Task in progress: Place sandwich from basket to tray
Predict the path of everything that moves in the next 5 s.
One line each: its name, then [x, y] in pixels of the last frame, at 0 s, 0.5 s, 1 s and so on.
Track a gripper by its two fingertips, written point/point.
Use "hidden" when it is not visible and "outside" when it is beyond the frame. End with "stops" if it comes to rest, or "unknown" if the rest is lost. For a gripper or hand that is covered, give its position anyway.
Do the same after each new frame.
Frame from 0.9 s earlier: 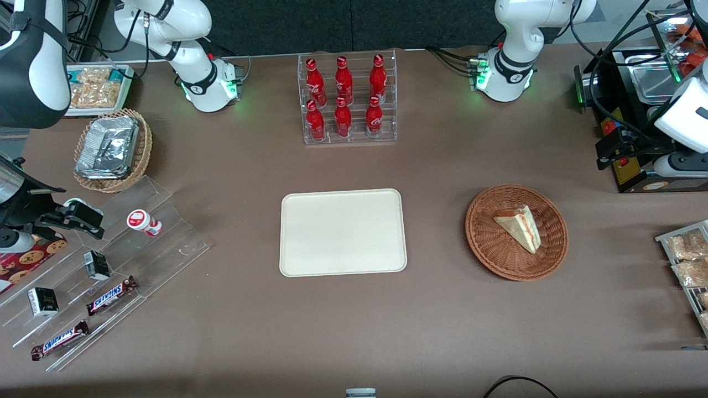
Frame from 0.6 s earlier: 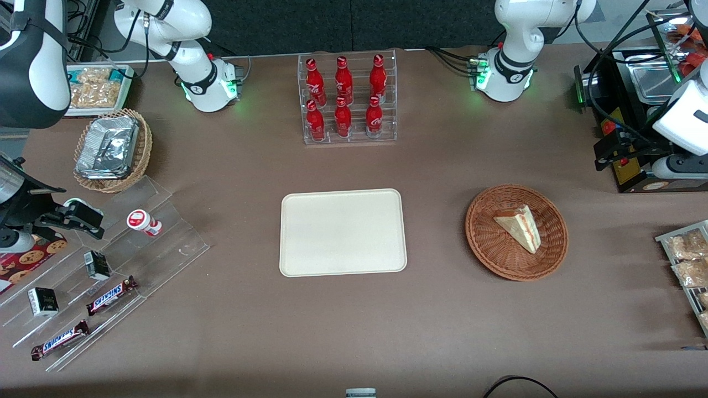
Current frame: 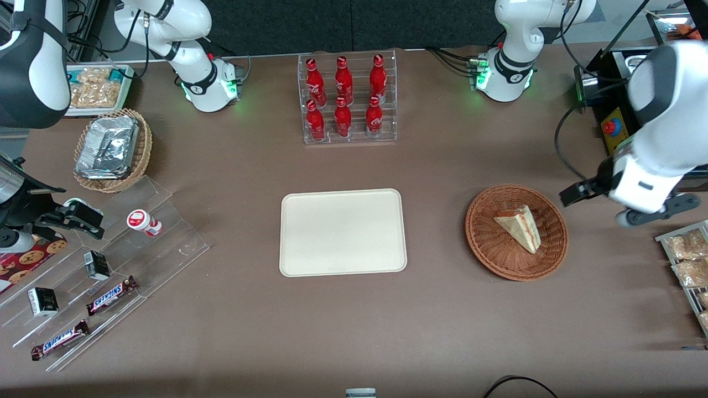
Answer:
triangular sandwich: [520, 227] [520, 227] [520, 227] [520, 227] [529, 233] [470, 233] [407, 243] [357, 244] [343, 239] stops
gripper: [565, 202]/[603, 190] [535, 224]/[562, 206] [512, 233]/[534, 214] [513, 230]/[525, 219] [525, 231]/[531, 226] [468, 226]/[475, 223] [391, 234]/[397, 232] [351, 235]/[357, 235] [342, 231]/[348, 231] [342, 235]/[350, 235] [331, 239]/[357, 239]

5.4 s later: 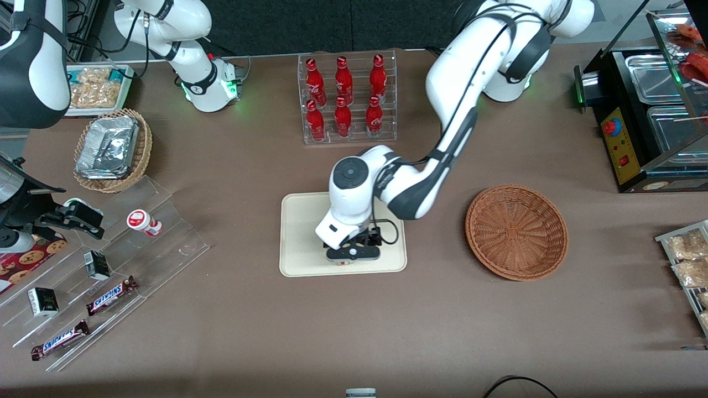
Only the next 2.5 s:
gripper: [337, 250]/[368, 249] [383, 244]/[420, 242] [460, 226]/[498, 227] [549, 189]/[591, 191] [580, 164]/[628, 167] [581, 164]/[630, 167]

